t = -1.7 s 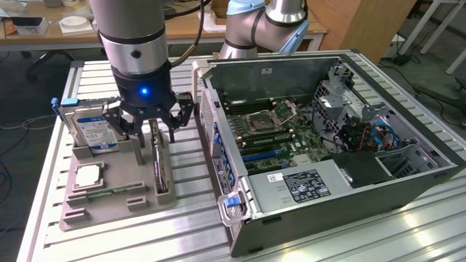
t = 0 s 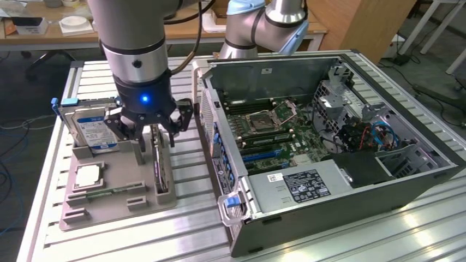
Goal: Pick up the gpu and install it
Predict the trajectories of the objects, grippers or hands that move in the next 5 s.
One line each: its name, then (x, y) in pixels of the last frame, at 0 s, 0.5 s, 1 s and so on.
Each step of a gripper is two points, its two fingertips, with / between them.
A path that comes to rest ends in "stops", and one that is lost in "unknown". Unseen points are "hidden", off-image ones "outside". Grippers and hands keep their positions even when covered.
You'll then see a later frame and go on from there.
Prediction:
gripper: (171, 146)/(145, 151) (171, 147)/(145, 152) (171, 149)/(145, 153) (171, 150)/(145, 155) (170, 152)/(145, 156) (170, 153)/(145, 157) (170, 154)/(145, 159) (170, 156)/(145, 160) (170, 157)/(145, 161) stops

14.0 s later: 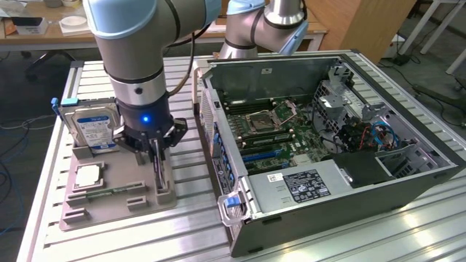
graphics card: (157, 151) (157, 150) (157, 148) (157, 147) (156, 146) (156, 145) (156, 143) (156, 142) (155, 140) stops
gripper: (162, 159)/(154, 161) (162, 158)/(154, 160) (162, 157)/(154, 158) (162, 156)/(153, 157) (161, 154)/(153, 155) (161, 153)/(153, 154) (161, 151)/(152, 153) (161, 150)/(152, 152) (161, 149)/(152, 150) stops

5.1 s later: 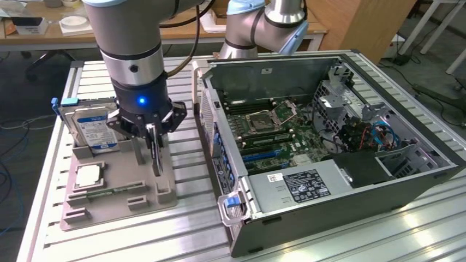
graphics card: (154, 137) (154, 135) (154, 133) (154, 132) (154, 131) (153, 130) (153, 129) (153, 128) (152, 126) stops
gripper: (160, 146)/(151, 147) (160, 144)/(151, 145) (160, 143)/(151, 144) (159, 142)/(151, 144) (159, 141)/(150, 143) (159, 140)/(150, 141) (159, 138)/(150, 140) (159, 137)/(150, 138) (158, 135)/(149, 136) (158, 133)/(149, 135) (158, 131)/(148, 133)

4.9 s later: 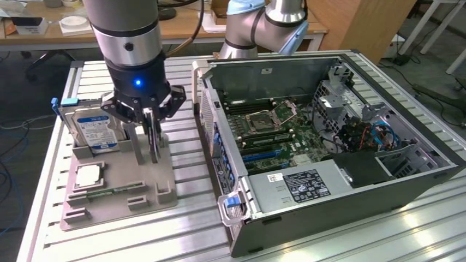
graphics card: (152, 123) (152, 121) (152, 120) (151, 118) (151, 117) (151, 116) (151, 114) (150, 112) (149, 111) (149, 109) (149, 106)
gripper: (158, 132)/(149, 133) (157, 130)/(148, 131) (157, 129)/(148, 130) (157, 127)/(148, 128) (157, 125)/(147, 127) (156, 124)/(147, 125) (156, 123)/(147, 124) (156, 121)/(147, 122) (156, 119)/(146, 121) (155, 117)/(146, 118) (155, 115)/(145, 116)

